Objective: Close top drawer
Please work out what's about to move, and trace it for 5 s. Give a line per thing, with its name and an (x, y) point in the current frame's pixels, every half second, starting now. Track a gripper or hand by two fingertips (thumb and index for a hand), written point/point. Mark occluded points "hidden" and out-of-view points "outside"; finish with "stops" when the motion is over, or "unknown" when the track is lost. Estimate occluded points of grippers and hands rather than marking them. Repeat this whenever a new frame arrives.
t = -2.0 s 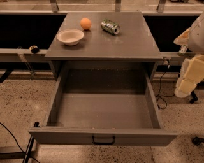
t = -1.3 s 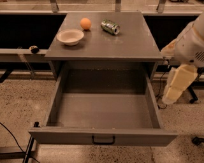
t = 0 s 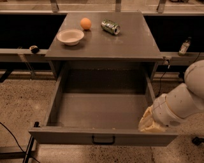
grey top drawer: (103, 105) (103, 105) (103, 105) (103, 103) (103, 101) (103, 99) (104, 95) (104, 91) (104, 88) (104, 87) (104, 86)
robot gripper with yellow fingers: (141, 131)/(139, 128) (138, 148)/(136, 145) (135, 156)/(134, 154) (135, 151)/(134, 148) (133, 144)/(132, 141) (131, 135)/(131, 132) (132, 124)/(132, 121) (133, 116)/(133, 113) (134, 108)/(134, 105) (135, 100)/(135, 97) (135, 97)/(135, 95)

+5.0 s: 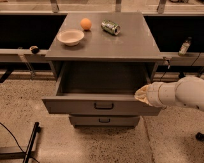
grey top drawer: (104, 86) (104, 86) (104, 86) (104, 85) (104, 85) (104, 83) (104, 81) (104, 78) (104, 76) (104, 74) (104, 72)
robot gripper with yellow fingers: (135, 97)/(135, 95) (134, 98)/(134, 96) (134, 99)/(134, 96) (133, 102)/(133, 99) (131, 108)/(130, 106) (128, 108)/(128, 106) (125, 107)/(125, 104) (123, 103)/(123, 101) (121, 99)/(121, 97) (119, 94)/(119, 92) (117, 91)/(117, 89)
human hand: outside outside outside outside (192, 70)/(196, 72) (192, 66)/(196, 68) (194, 69)/(200, 73) outside outside outside outside

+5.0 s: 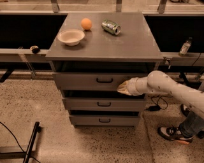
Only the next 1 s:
robot gripper with yellow fingers: (117, 91)/(117, 89) (117, 88)/(117, 86) (118, 87)/(118, 85)

